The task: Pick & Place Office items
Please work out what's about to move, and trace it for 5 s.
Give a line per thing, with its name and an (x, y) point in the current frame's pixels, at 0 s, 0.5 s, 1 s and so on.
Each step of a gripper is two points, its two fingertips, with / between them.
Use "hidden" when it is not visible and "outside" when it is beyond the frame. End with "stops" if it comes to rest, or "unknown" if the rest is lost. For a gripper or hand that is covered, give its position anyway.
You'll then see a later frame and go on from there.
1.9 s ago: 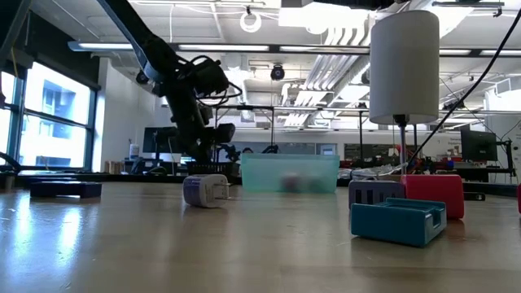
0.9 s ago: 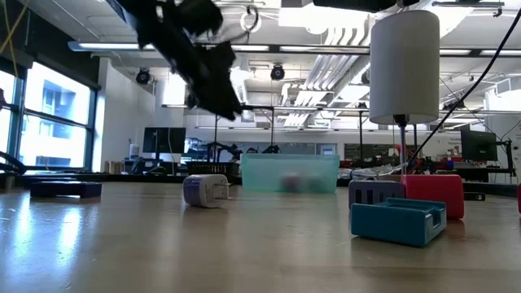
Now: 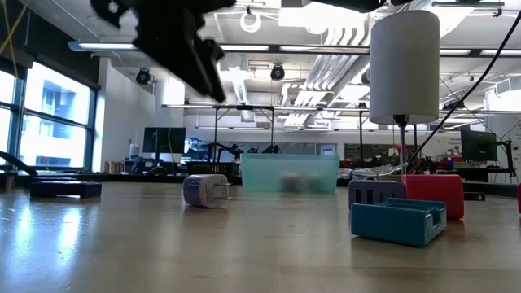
white and purple plug adapter: (205, 190) (205, 190) (205, 190) (204, 190) (203, 191) (207, 179) (215, 149) (223, 120) (233, 92) (247, 68) (261, 56)
robot's left gripper: (222, 103)/(209, 97) (216, 146)/(195, 150) (209, 156)/(189, 157) (208, 169)/(183, 173) (218, 182)/(189, 196) (219, 199)/(187, 217) (208, 206)/(189, 216) (222, 163)/(217, 173) (247, 61)/(250, 73) (251, 53)/(258, 63) (260, 59)/(267, 69)
robot's right gripper: outside outside outside outside outside/(320, 2) outside/(320, 4) outside/(320, 6) (327, 14)/(315, 45) (287, 58)/(297, 87) (277, 27)/(285, 62) (274, 18)/(282, 53)

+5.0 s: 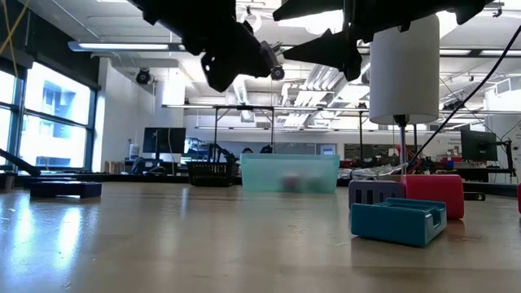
white and purple plug adapter: (261, 56) (267, 57) (272, 57) (274, 55) (275, 55) (276, 54) (287, 68) (301, 76) (312, 39) (304, 112) (300, 162)
robot's left gripper: (260, 59)/(267, 69) (271, 58)/(278, 68) (273, 60)/(279, 69) (273, 54)/(280, 65) (274, 53)/(282, 65) (275, 52)/(283, 65) (271, 46)/(286, 65) (274, 84)/(278, 87) (256, 125)/(255, 112) (247, 136)/(247, 125) (245, 135)/(243, 123)
robot's right gripper: (274, 18)/(282, 53) (260, 28)/(268, 63) (261, 43)/(266, 67) (262, 48)/(265, 62) (264, 47)/(267, 61) (265, 46)/(267, 60) (268, 61)/(271, 72) (301, 80)/(306, 85) (303, 45)/(310, 49) (299, 115)/(305, 116) (294, 162)/(300, 162)

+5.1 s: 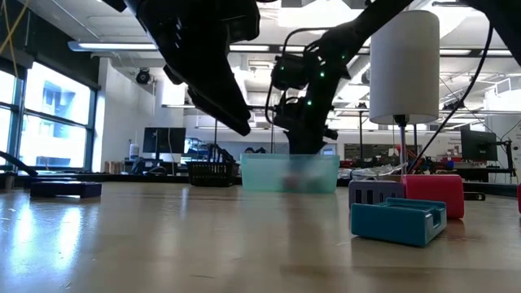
white and purple plug adapter: (300, 169) (298, 177) (296, 181) stops
robot's right gripper: (292, 166)/(299, 166) (291, 167)/(301, 167) (288, 144)/(294, 146) (315, 69)/(318, 76) (320, 27)/(319, 38) (312, 23)/(312, 38) (461, 53)/(420, 88) outside/(518, 158) outside/(495, 148) outside/(510, 179) outside/(507, 176)

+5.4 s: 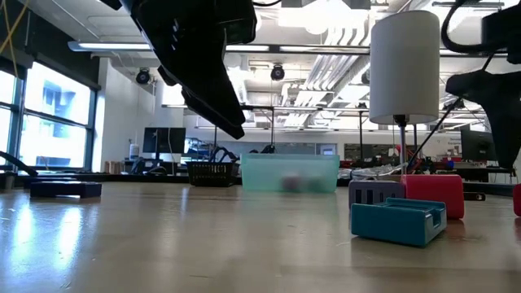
red plug adapter: (518, 200) (518, 200) (518, 200) (519, 200) (474, 168) (384, 77) (355, 42) (334, 27) (321, 26) (318, 25) (320, 22)
robot's left gripper: (240, 137)/(239, 126) (240, 137)/(239, 126) (240, 137)/(239, 126) (240, 137)/(239, 126) (248, 131)/(251, 116) (315, 58)/(333, 9) (322, 45)/(343, 0) (327, 32)/outside (324, 42)/(345, 2) (330, 32)/(339, 15) (331, 28)/(339, 10)
robot's right gripper: outside/(510, 169) outside outside outside outside/(483, 188) (385, 92)/(373, 73) (353, 58)/(347, 39) (326, 45)/(324, 26) (320, 44)/(318, 25) (318, 44)/(315, 25) (340, 18)/outside

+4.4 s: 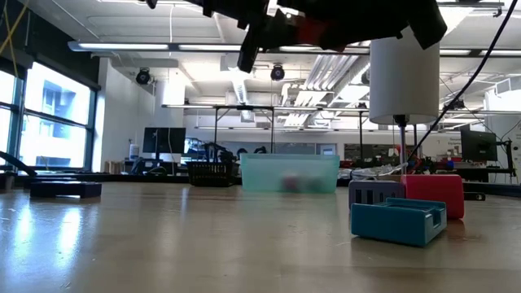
white and purple plug adapter: (296, 181) (296, 181) (296, 181) (296, 181) (296, 181) (295, 181) (287, 181) stops
red plug adapter: (318, 25) (320, 22) (270, 52) (249, 81) (250, 116) (253, 145) (259, 170) (260, 177) stops
translucent green plastic bin: (290, 173) (290, 173) (290, 173) (290, 173) (290, 173) (287, 173) (281, 173) stops
robot's left gripper: (330, 32)/(339, 15) (333, 29)/(340, 12) (272, 44)/(279, 36) (254, 78)/(261, 73) (249, 118)/(256, 115) (255, 147)/(262, 144) (258, 160)/(267, 156) (262, 147)/(274, 140) (242, 80)/(252, 67) (130, 87)/(118, 75) (98, 123)/(72, 123)
robot's right gripper: (318, 44)/(315, 25) (334, 27)/(327, 3) outside outside outside (387, 24)/(358, 20) (410, 30)/(369, 30) (413, 40)/(373, 38) (416, 42)/(376, 42) (412, 41)/(373, 41) (411, 41)/(373, 41)

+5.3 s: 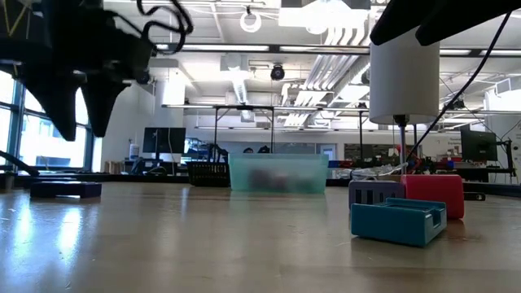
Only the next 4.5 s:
flat dark blue box: (66, 190) (66, 190) (66, 190) (65, 190) (63, 190) (63, 190) (61, 190) (60, 190) (60, 190) (77, 184)
robot's left gripper: (100, 136)/(74, 140) (85, 160)/(59, 168) (92, 164)/(65, 171) (82, 175)/(55, 184) (76, 188)/(48, 197) (77, 189)/(49, 198) (70, 195)/(42, 205) (69, 196)/(44, 207) (65, 198)/(46, 206) (71, 192)/(58, 200)
robot's right gripper: (414, 41)/(374, 42) (402, 45)/(366, 47) (406, 52)/(367, 56) (406, 52)/(367, 56) (406, 50)/(366, 55) (406, 50)/(366, 55) (406, 50)/(366, 55) (405, 50)/(366, 55) (406, 50)/(366, 55) (400, 51)/(362, 55)

